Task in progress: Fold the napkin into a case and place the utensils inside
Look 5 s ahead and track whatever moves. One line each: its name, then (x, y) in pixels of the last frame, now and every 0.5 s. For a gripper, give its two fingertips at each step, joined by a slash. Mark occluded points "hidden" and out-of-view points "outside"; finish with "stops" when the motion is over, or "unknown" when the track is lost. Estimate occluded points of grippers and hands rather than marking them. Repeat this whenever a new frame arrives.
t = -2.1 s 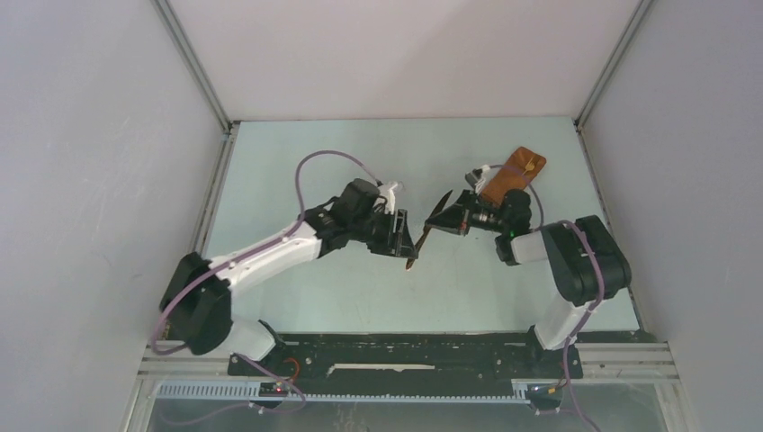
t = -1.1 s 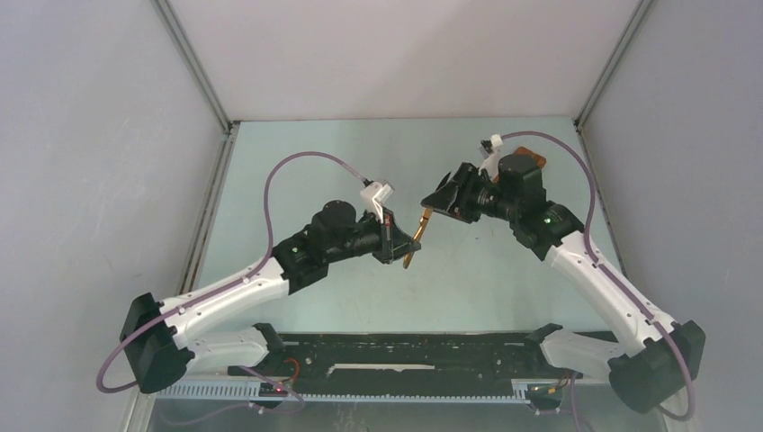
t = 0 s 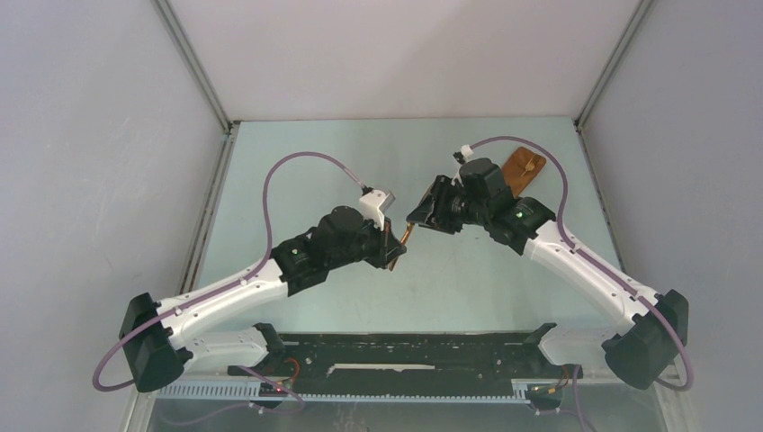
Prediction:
gold knife: (412, 223) (412, 223) (446, 194) (491, 166) (517, 153) stops
robot's left gripper: (405, 248)/(405, 248) (405, 248)/(405, 248) (392, 236)/(401, 239) (394, 244)/(403, 248) (402, 250)/(410, 253) stops
robot's right gripper: (408, 219)/(418, 223) (410, 217)/(413, 219) (446, 191)/(446, 191) (518, 153)/(518, 153) (537, 136)/(537, 136) (525, 141)/(531, 145) (519, 154)/(525, 156) stops

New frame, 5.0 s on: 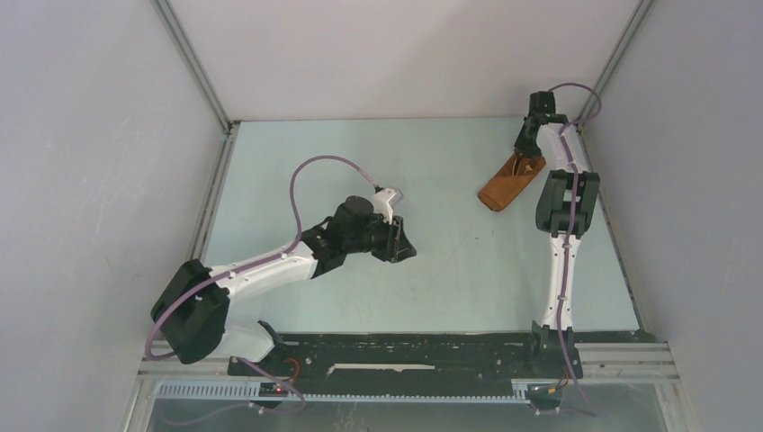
robot's right gripper: (520, 155)/(522, 156) (514, 162)/(515, 162) (513, 163)/(514, 164) (511, 171)/(513, 172) (511, 177)/(512, 178) (514, 171)/(520, 175) (524, 153)/(531, 158) (527, 161)/(529, 163) (526, 161)/(527, 162) stops

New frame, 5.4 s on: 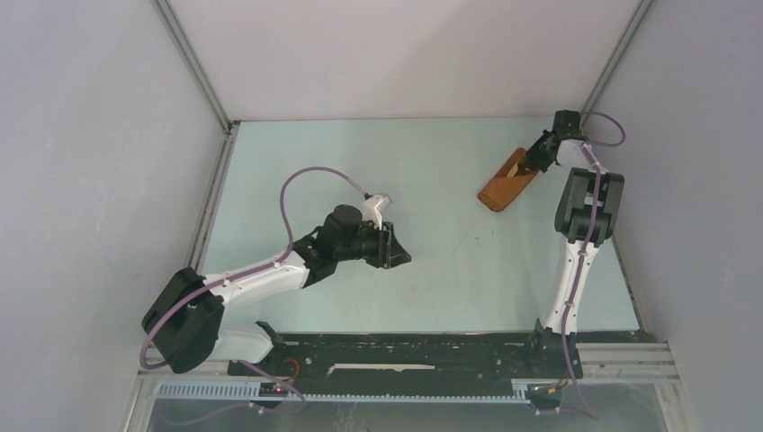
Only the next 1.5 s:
robot's left gripper: (403, 254)/(410, 257) (404, 252)/(411, 255) (351, 185)/(379, 195) (247, 150)/(285, 157)
robot's right gripper: (521, 163)/(522, 165) (516, 159)/(527, 165) (491, 201)/(525, 199) (611, 245)/(653, 238)

